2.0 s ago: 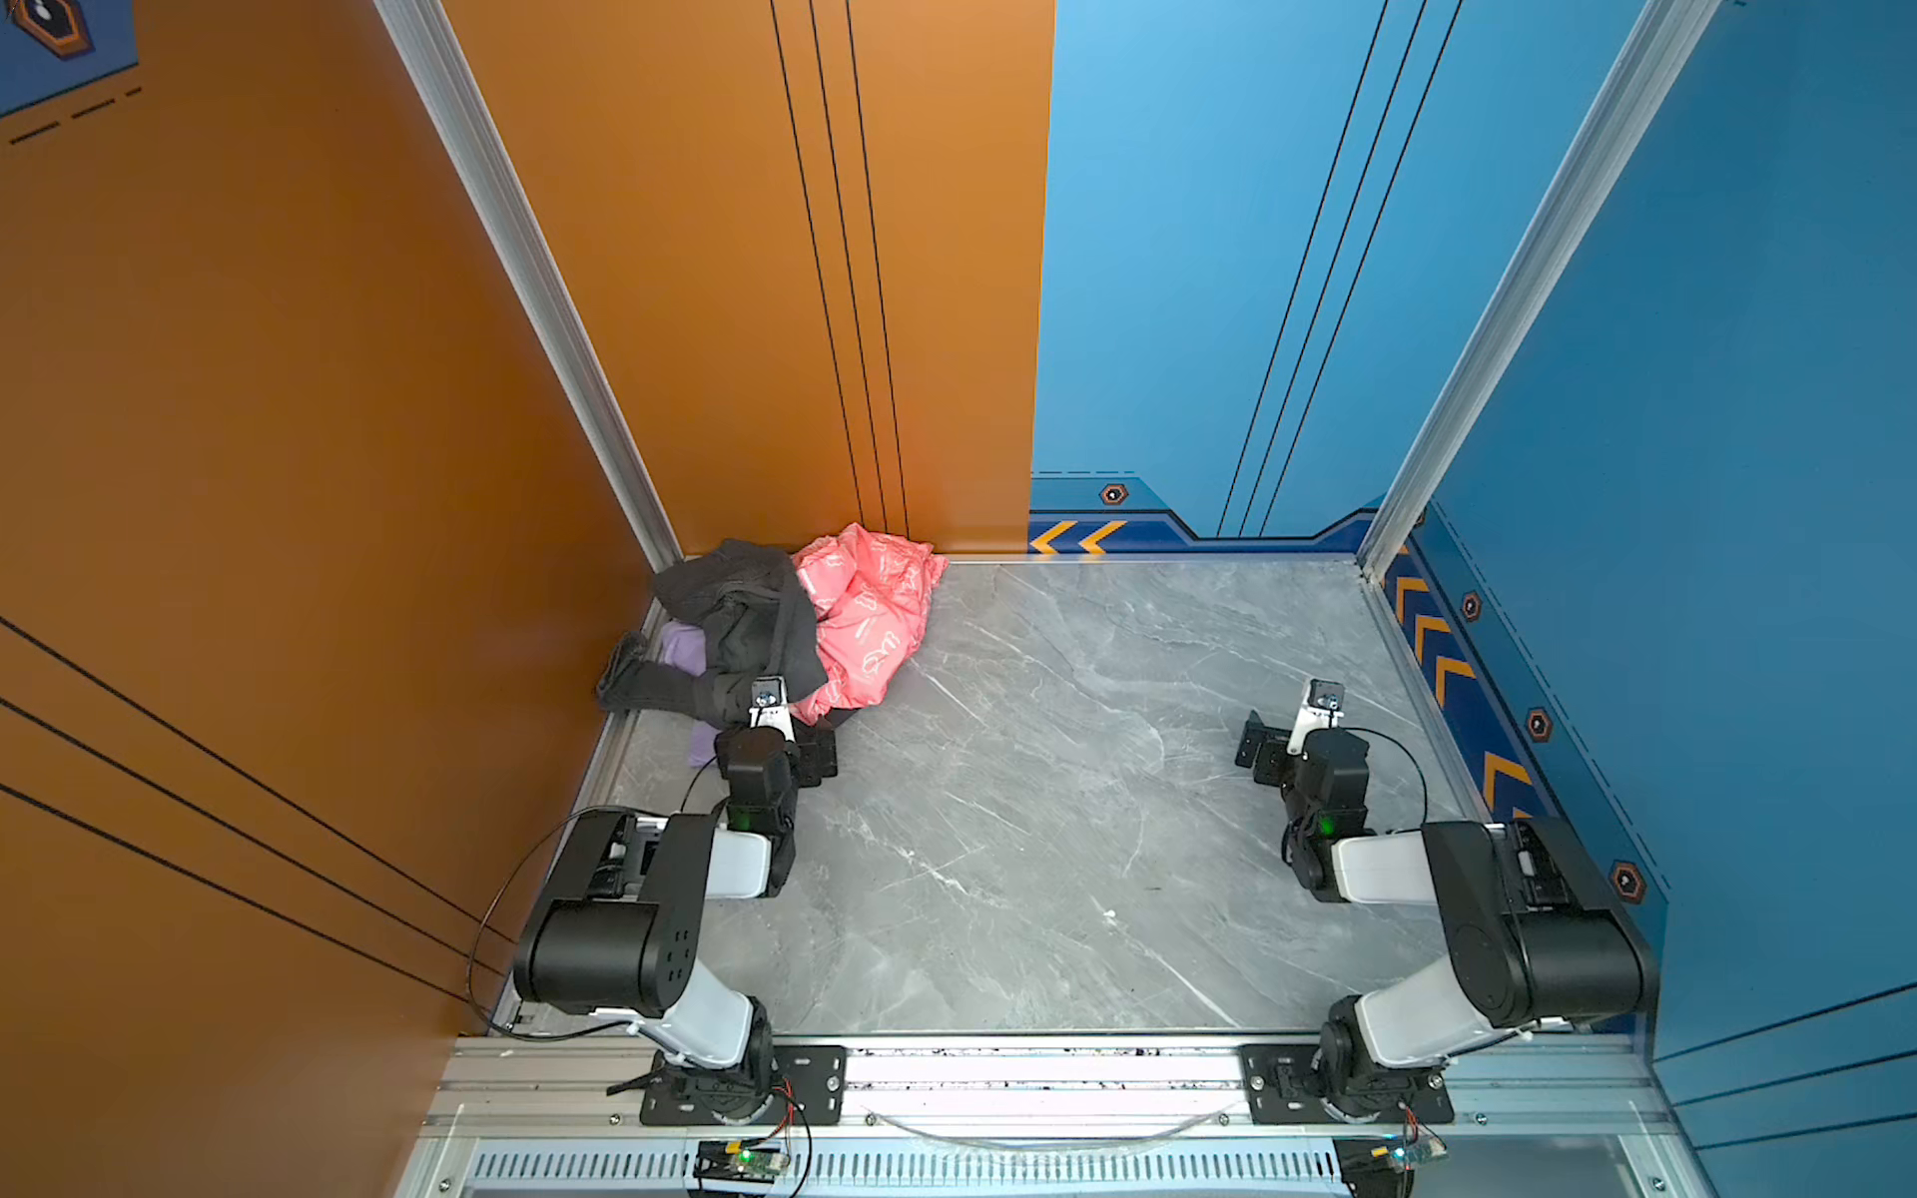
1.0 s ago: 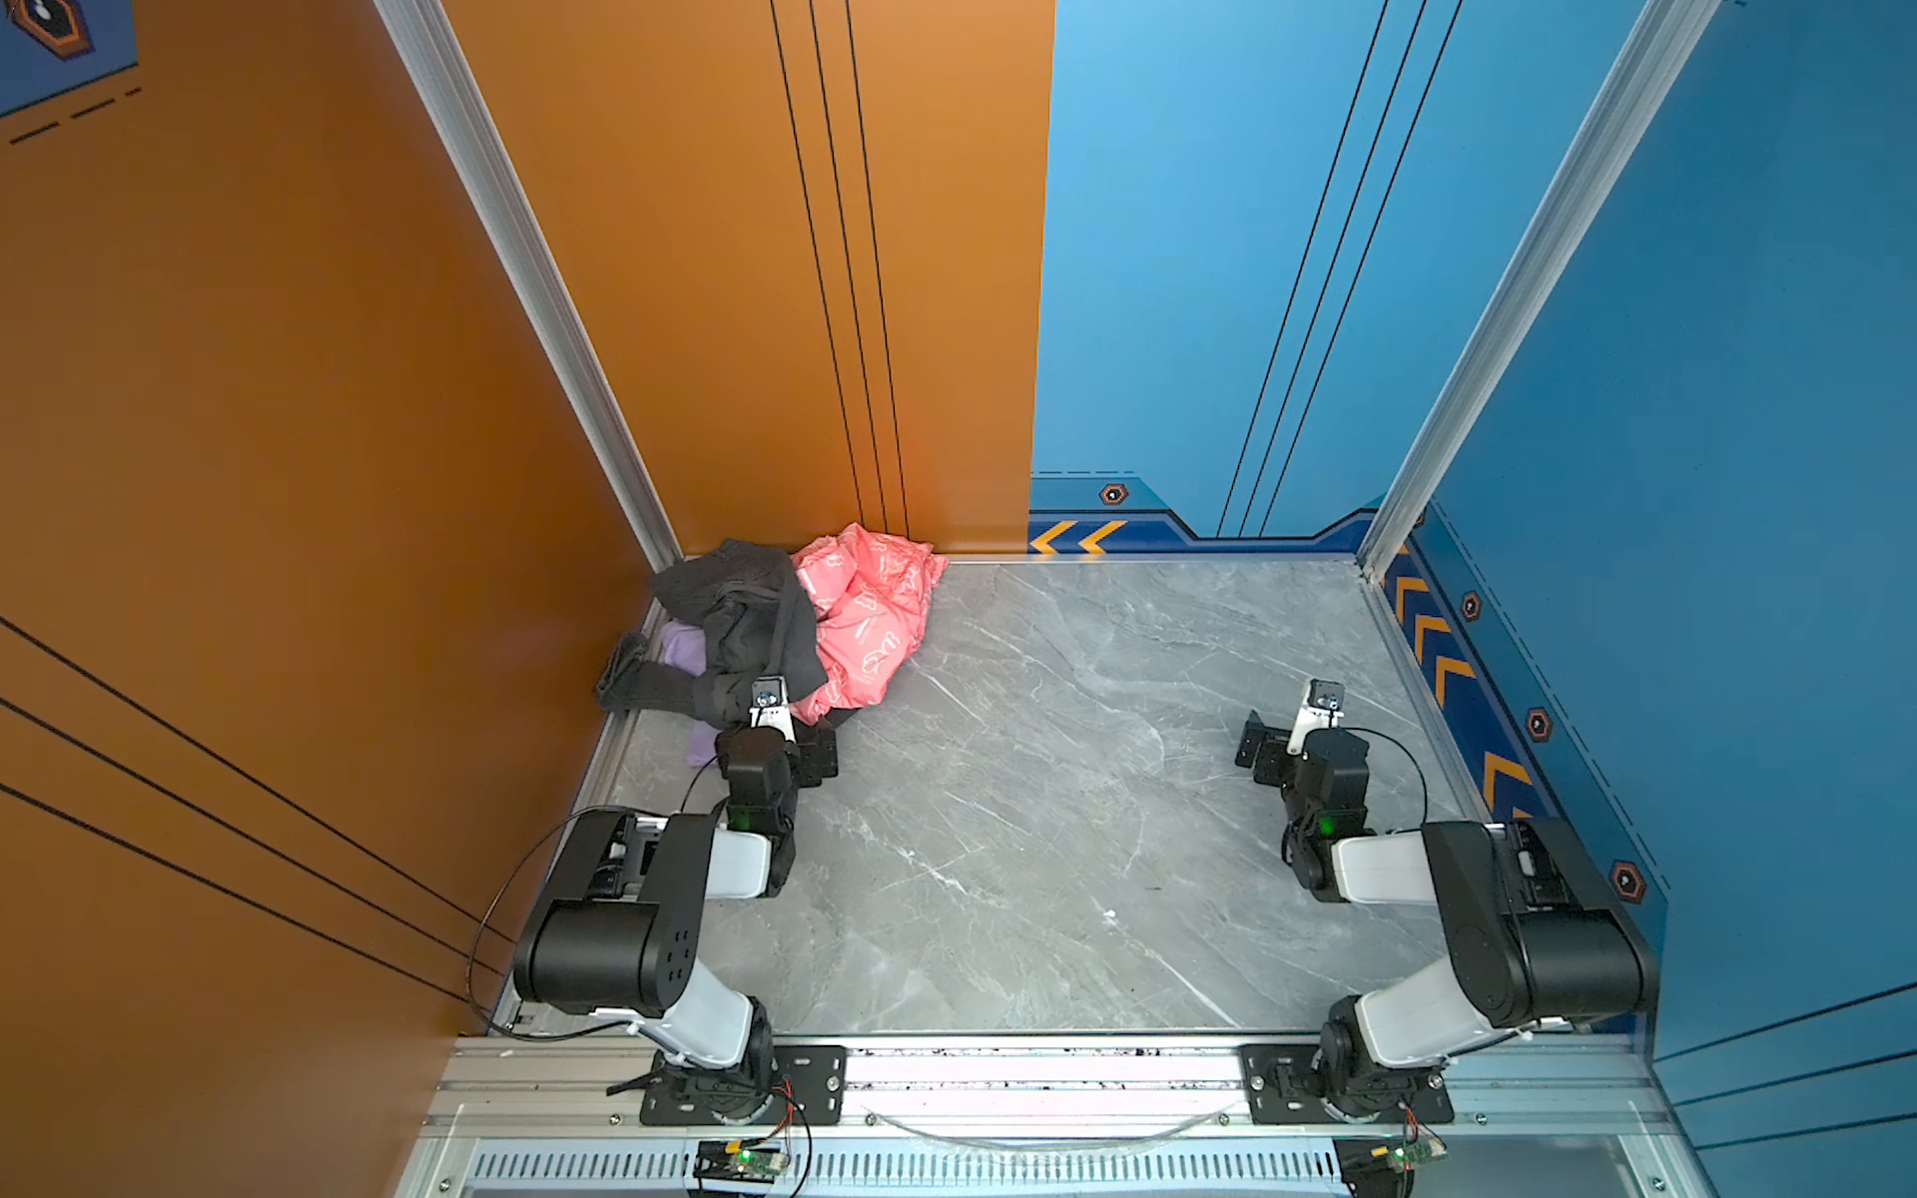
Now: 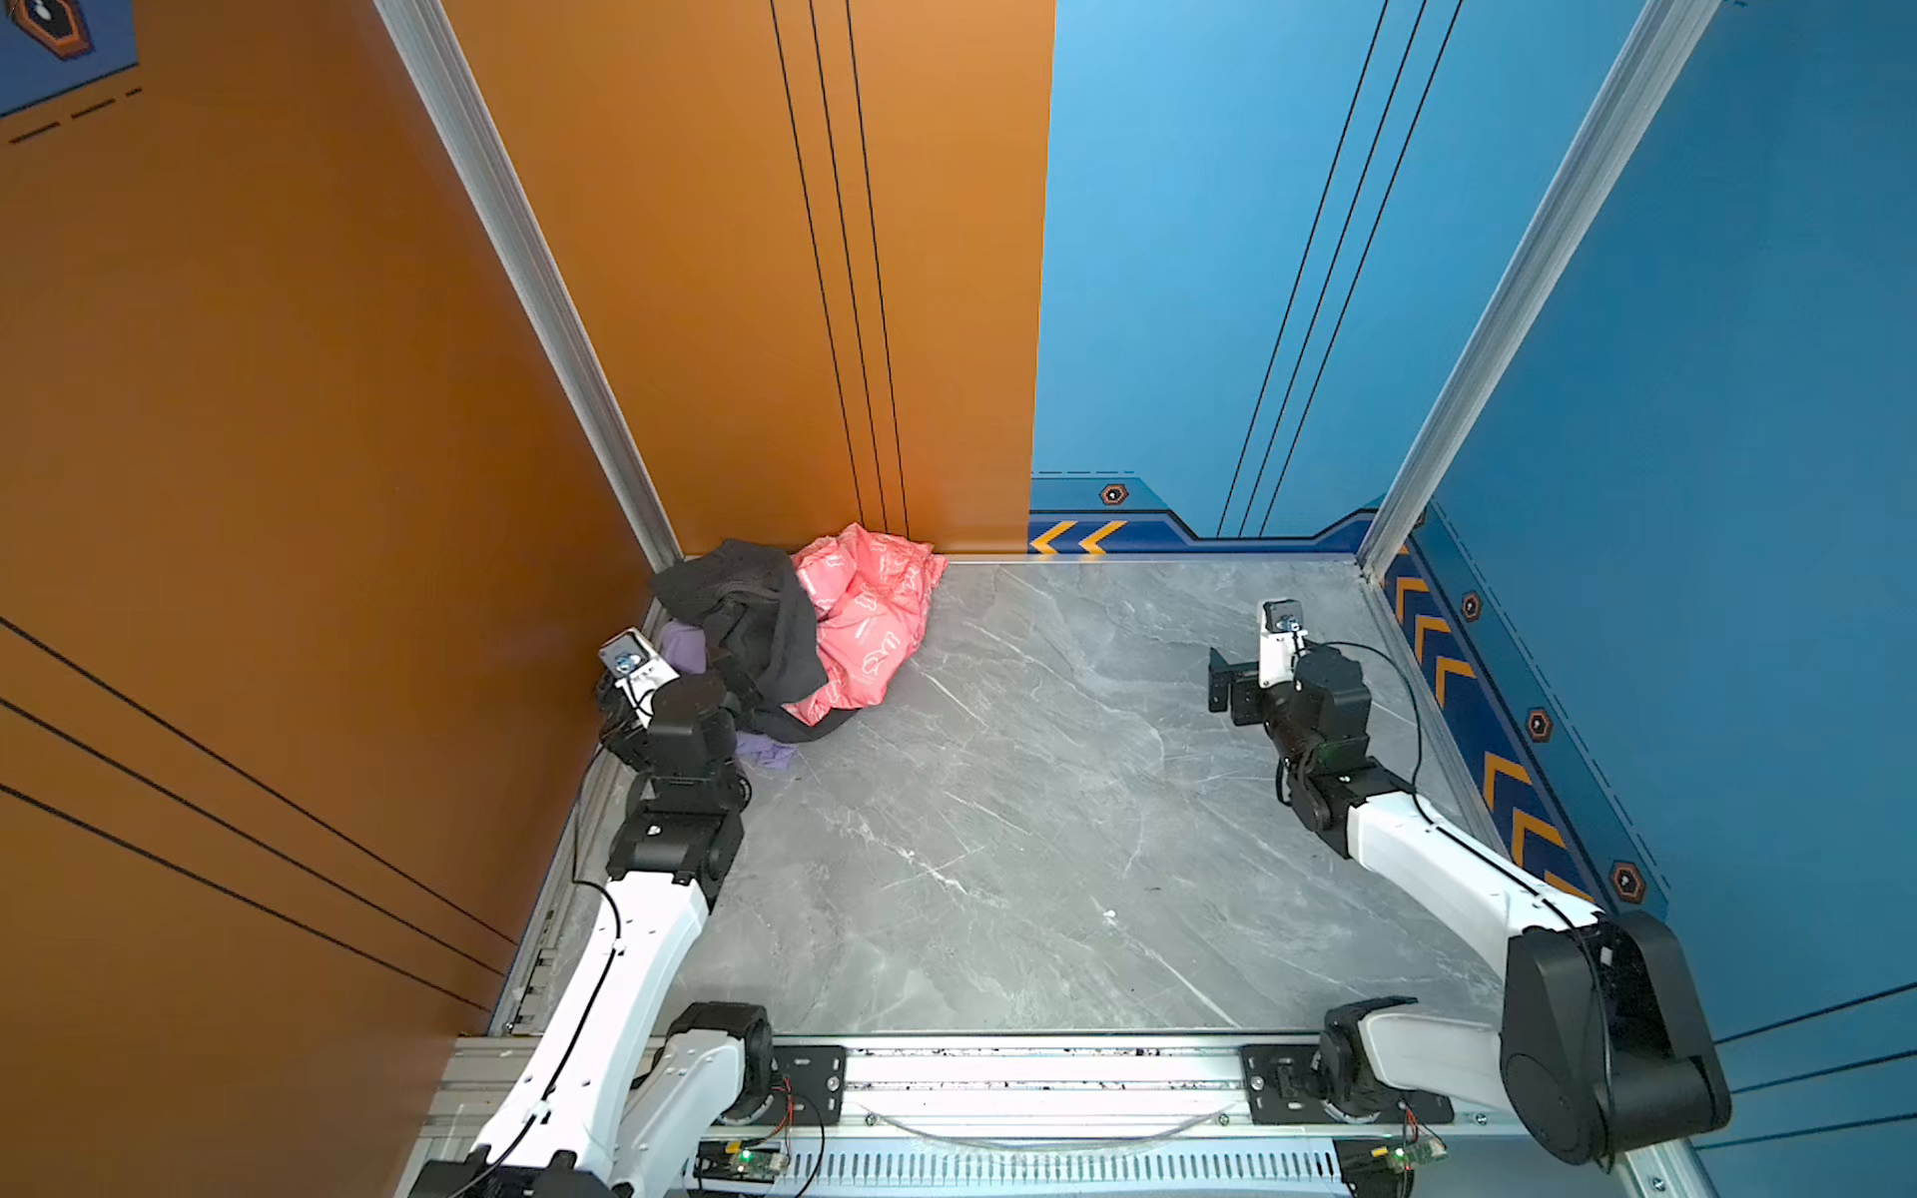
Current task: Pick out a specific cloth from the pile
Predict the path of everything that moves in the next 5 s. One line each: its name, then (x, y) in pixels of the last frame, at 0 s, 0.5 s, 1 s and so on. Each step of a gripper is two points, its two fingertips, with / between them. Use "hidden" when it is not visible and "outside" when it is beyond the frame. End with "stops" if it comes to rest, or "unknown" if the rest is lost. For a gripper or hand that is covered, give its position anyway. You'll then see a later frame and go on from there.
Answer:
purple cloth: (716, 695) (716, 695) (716, 695) (716, 695) (716, 695) (716, 695) (714, 706) (701, 711) (677, 688) (661, 629) (755, 568)
left gripper: (611, 734)/(686, 680) (617, 744)/(692, 738) (630, 760)/(698, 769) (643, 745)/(704, 760) (653, 734)/(706, 751) (662, 689)/(692, 694) (667, 663)/(682, 667) (652, 627)/(662, 635) (622, 567)/(633, 576) (614, 473)/(626, 484) (739, 385)/(751, 397)
right gripper: (1213, 710)/(1216, 650) (1164, 723)/(1148, 667) (1137, 743)/(1107, 692) (1124, 741)/(1094, 692) (1114, 743)/(1081, 695) (1112, 745)/(1077, 699) (1109, 746)/(1073, 699) (1108, 746)/(1072, 698) (1108, 746)/(1072, 698) (1106, 748)/(1072, 700) (1103, 720)/(1078, 667)

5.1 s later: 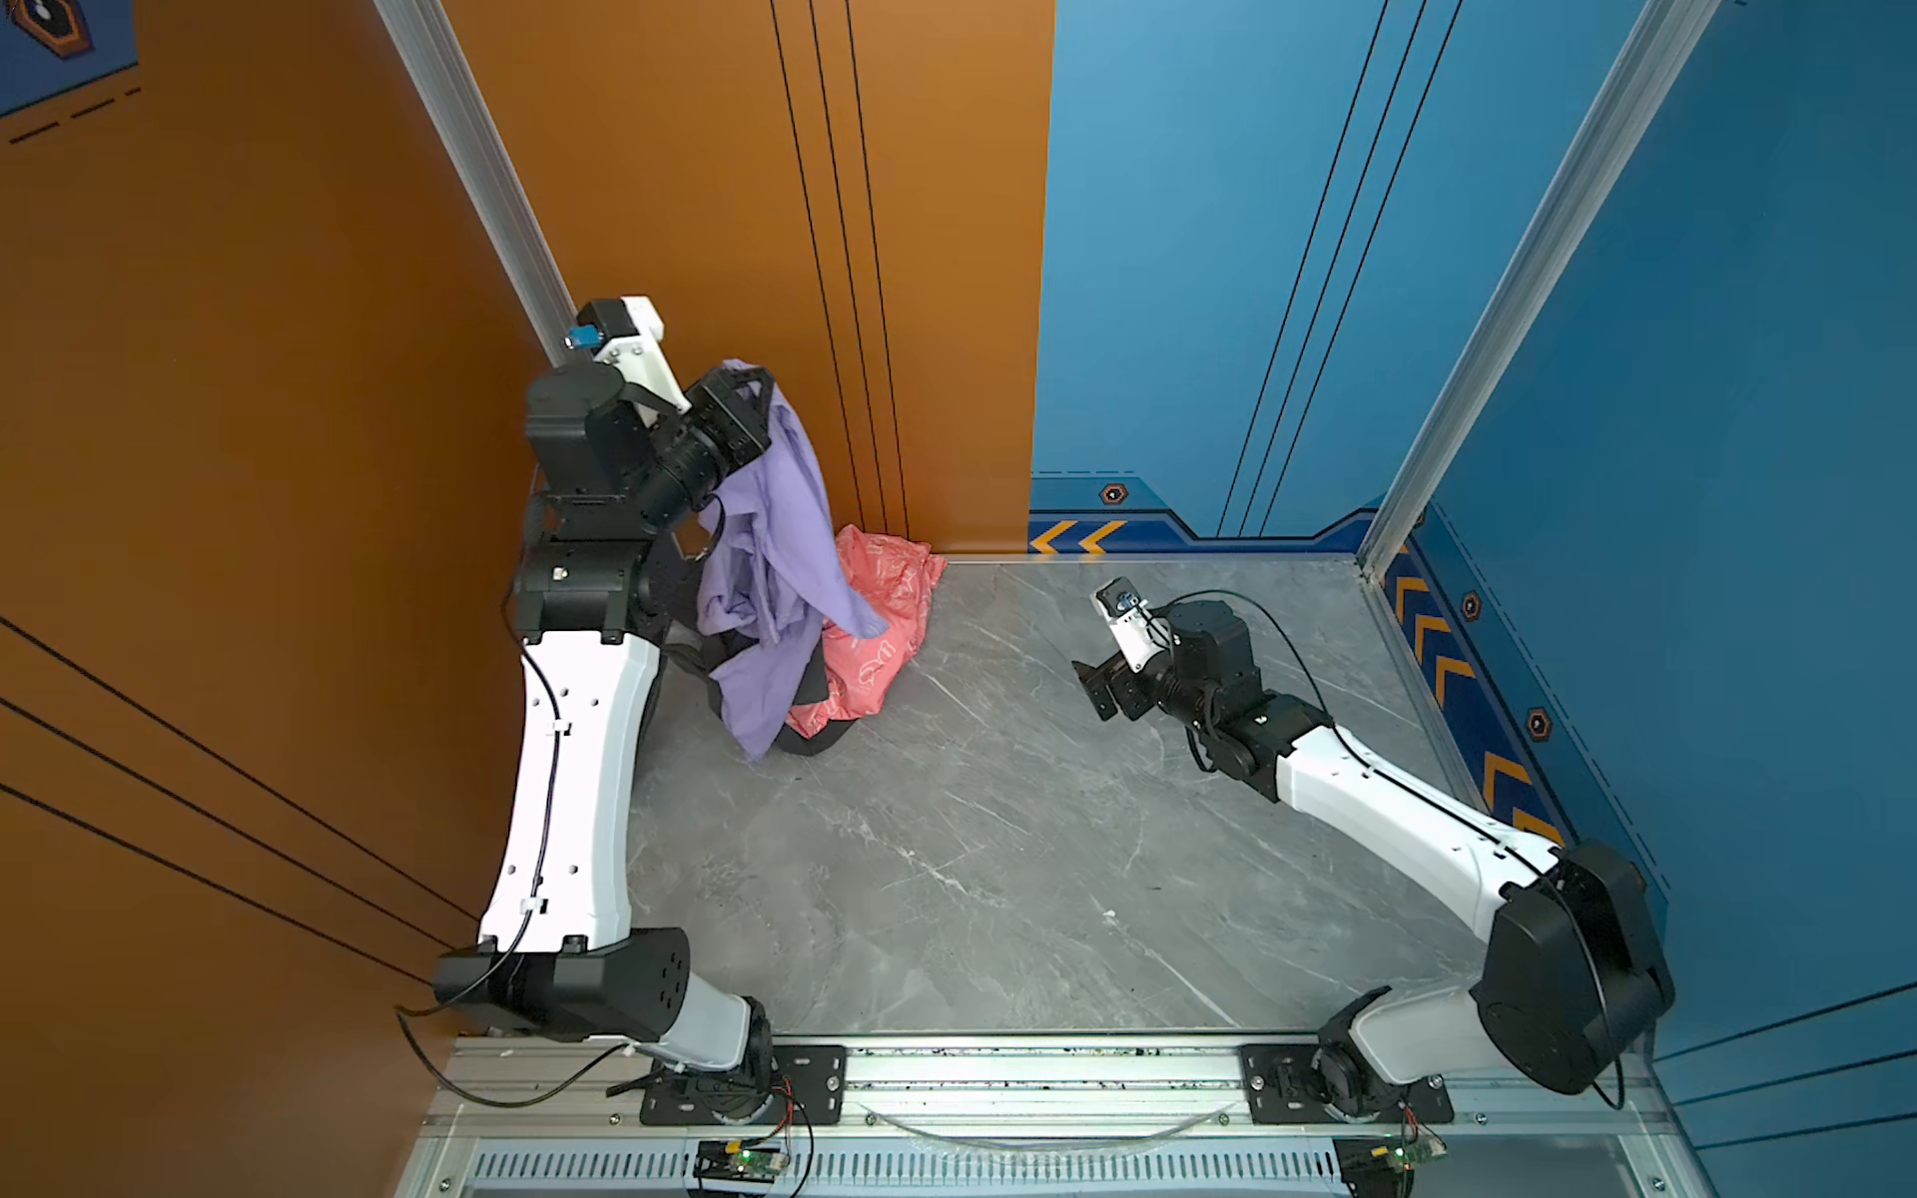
purple cloth: (770, 560) (914, 650) (962, 716) (962, 716) (962, 716) (962, 715) (966, 709) (1078, 647) (1182, 595) (1218, 576) (1228, 591)
left gripper: (758, 374)/(770, 386) (1021, 512)/(1024, 527) (1097, 580)/(1089, 637) (988, 589)/(986, 646) (930, 634)/(932, 693) (920, 644)/(926, 706) (923, 643)/(929, 703) (930, 635)/(936, 696) (935, 626)/(942, 689) stops
right gripper: (1102, 716)/(1078, 662) (1150, 644)/(1141, 587) (1193, 633)/(1192, 581) (1114, 675)/(1103, 628) (1053, 716)/(1038, 674) (1044, 727)/(1030, 694) (1063, 690)/(1055, 665) (1184, 537)/(1186, 519) (1266, 452)/(1272, 434) (1269, 430)/(1275, 412) (1275, 475)/(1284, 457)

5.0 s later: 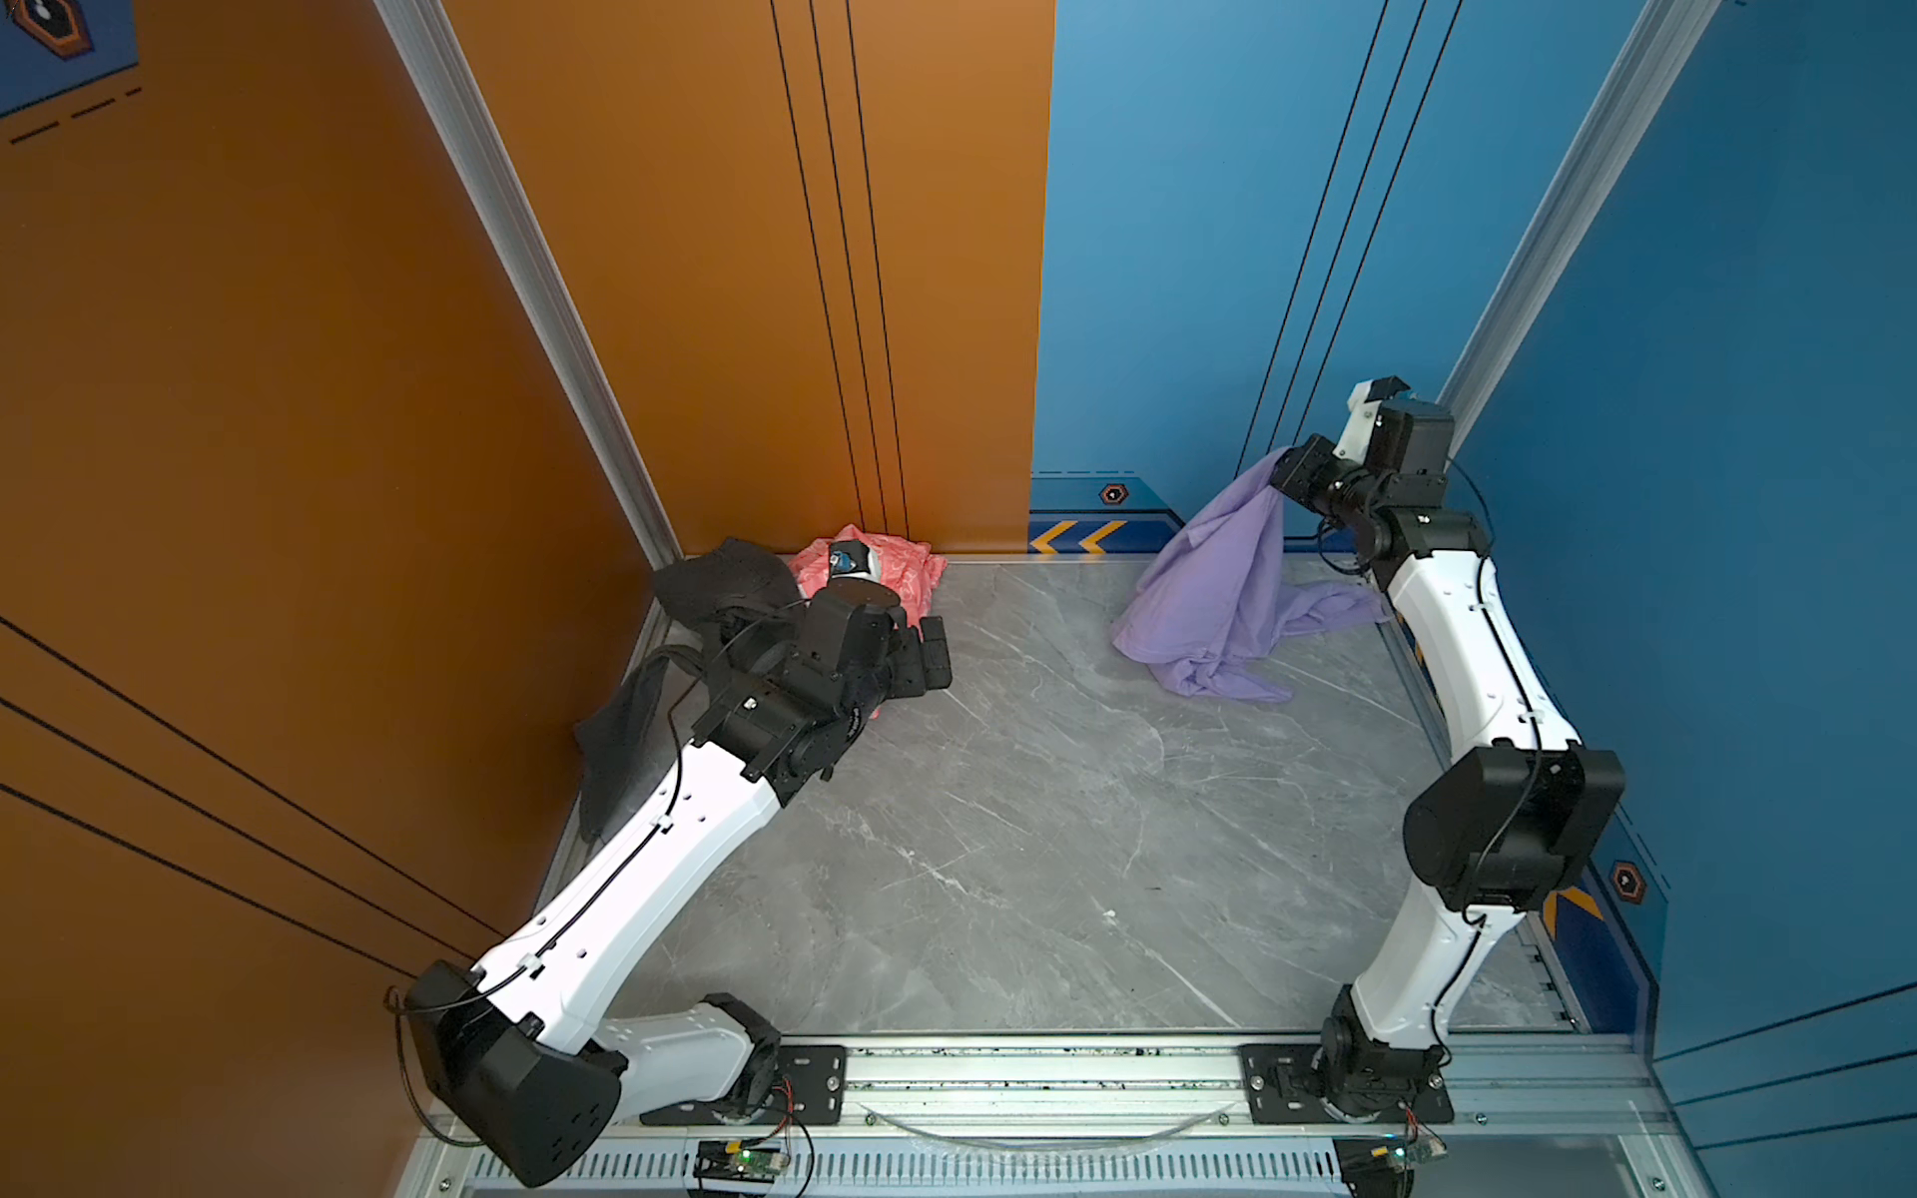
purple cloth: (1228, 593) (1235, 634) (1241, 646) stops
left gripper: (940, 620)/(949, 683) (940, 620)/(949, 683) (938, 627)/(947, 690) (934, 635)/(943, 698) (928, 636)/(938, 699) (906, 644)/(922, 706) (878, 652)/(897, 711) (824, 672)/(867, 714) (715, 720)/(828, 715) stops
right gripper: (1276, 479)/(1285, 461) (1316, 618)/(1330, 592) (1336, 678)/(1364, 642) (1325, 665)/(1359, 628) (1242, 630)/(1271, 591) (1238, 649)/(1266, 610) (1264, 623)/(1295, 584) (1284, 621)/(1314, 582) (1269, 707)/(1289, 664) (1240, 770)/(1249, 725) (1240, 765)/(1249, 717)

